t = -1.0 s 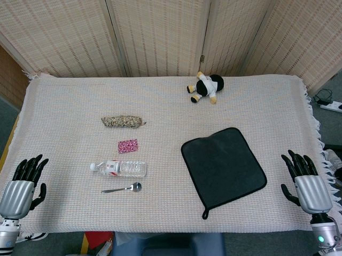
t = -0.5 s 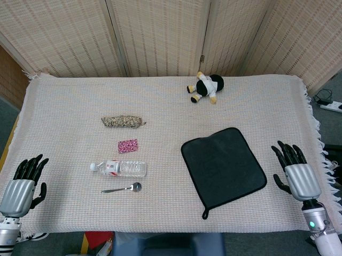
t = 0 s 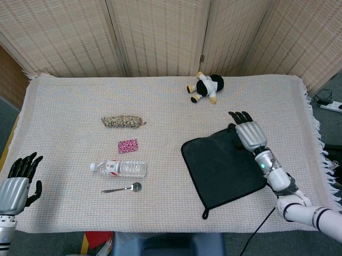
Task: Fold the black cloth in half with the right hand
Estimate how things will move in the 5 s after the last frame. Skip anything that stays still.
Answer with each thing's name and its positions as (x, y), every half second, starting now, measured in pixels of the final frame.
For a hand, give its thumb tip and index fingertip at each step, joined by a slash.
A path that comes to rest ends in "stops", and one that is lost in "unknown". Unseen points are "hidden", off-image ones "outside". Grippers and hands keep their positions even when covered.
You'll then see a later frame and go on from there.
black and yellow cloth: (223, 169) (223, 169) (223, 169) (223, 169) (224, 170) (225, 173) (229, 178) (229, 181) stops
left hand: (39, 181)/(42, 157) (36, 182)/(39, 157) (35, 181)/(37, 156) (33, 181)/(36, 156) (33, 181)/(35, 156) (34, 182)/(37, 156) (37, 182)/(40, 157) stops
right hand: (229, 130)/(229, 113) (208, 129)/(208, 112) (207, 133)/(207, 117) (206, 137)/(205, 122) (207, 141)/(206, 129) (214, 154)/(211, 143) (223, 173)/(220, 163) (225, 183)/(222, 172) (228, 188)/(223, 177) (234, 192)/(222, 178) (242, 187)/(228, 168)

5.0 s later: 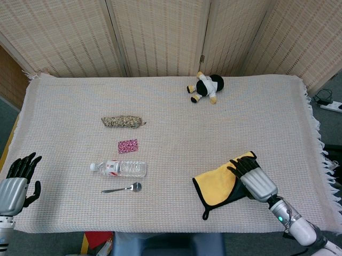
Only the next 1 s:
right hand: (242, 187)/(228, 168) (241, 170)/(232, 156) (264, 190)/(253, 172)

